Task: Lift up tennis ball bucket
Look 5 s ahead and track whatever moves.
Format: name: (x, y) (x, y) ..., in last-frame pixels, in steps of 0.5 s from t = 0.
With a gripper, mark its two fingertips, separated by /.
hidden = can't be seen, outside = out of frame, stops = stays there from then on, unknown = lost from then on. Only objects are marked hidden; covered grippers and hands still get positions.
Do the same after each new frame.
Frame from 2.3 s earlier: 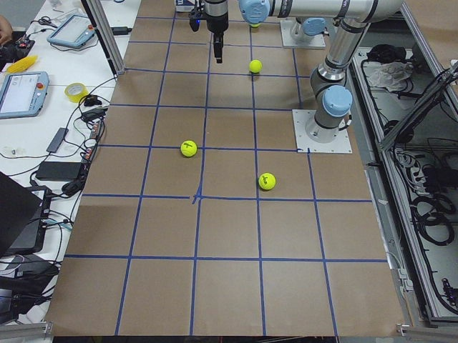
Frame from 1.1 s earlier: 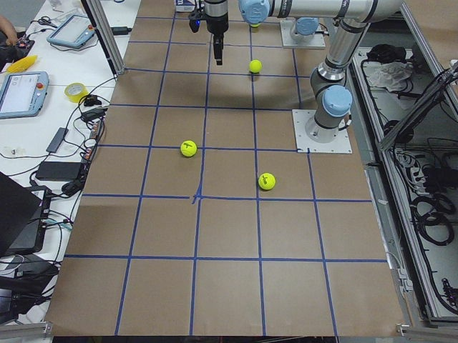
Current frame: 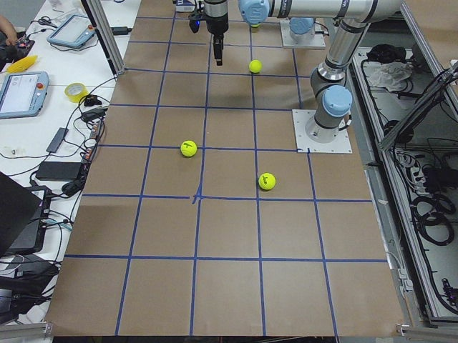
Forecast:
tennis ball can: (185, 4) (185, 4) (185, 5) (187, 7) (188, 10) (190, 30) (193, 50) (199, 65) (204, 74) stops
right gripper: (219, 66)/(219, 60) (218, 65)/(218, 60) (217, 66)/(217, 60) (216, 69)/(216, 63) (215, 71)/(215, 65) (217, 73)/(217, 67) (218, 74)/(218, 68) (218, 74)/(218, 68) (217, 74)/(217, 68) (215, 75)/(215, 70) (213, 77)/(213, 71)
left gripper: (175, 6)/(195, 6) (176, 8)/(194, 8) (178, 10)/(193, 10) (180, 13)/(194, 12) (182, 15)/(195, 14) (183, 36)/(197, 35) (185, 56)/(200, 56) (191, 69)/(207, 69) (194, 71)/(210, 71) (185, 50)/(202, 50) (178, 31)/(196, 31)

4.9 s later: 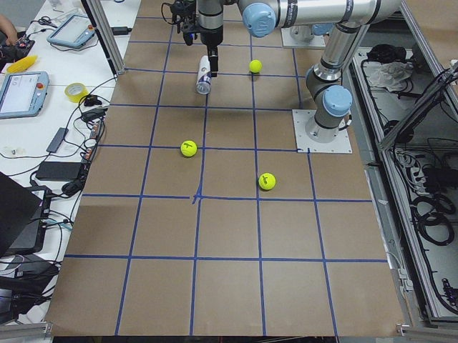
tennis ball can: (204, 74) (204, 74) (204, 74) (204, 74) (204, 74) (201, 73) (193, 70) (183, 69) (173, 70) (173, 72) (176, 74)
right gripper: (214, 76)/(214, 71) (209, 80)/(209, 75) (204, 84)/(205, 78) (200, 88)/(200, 82) (201, 87)/(201, 83) (200, 84)/(200, 81) (193, 76)/(193, 73) (183, 67)/(183, 64) (169, 59)/(169, 56) (170, 59)/(170, 56) (173, 59)/(173, 57)

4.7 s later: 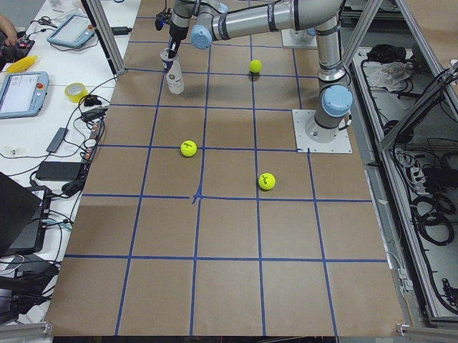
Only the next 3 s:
right gripper: (170, 59)/(170, 56) (175, 60)/(175, 58) (178, 58)/(178, 56) (180, 51)/(180, 47) (184, 46)/(184, 41) (196, 56)/(196, 50) (205, 63)/(205, 57)

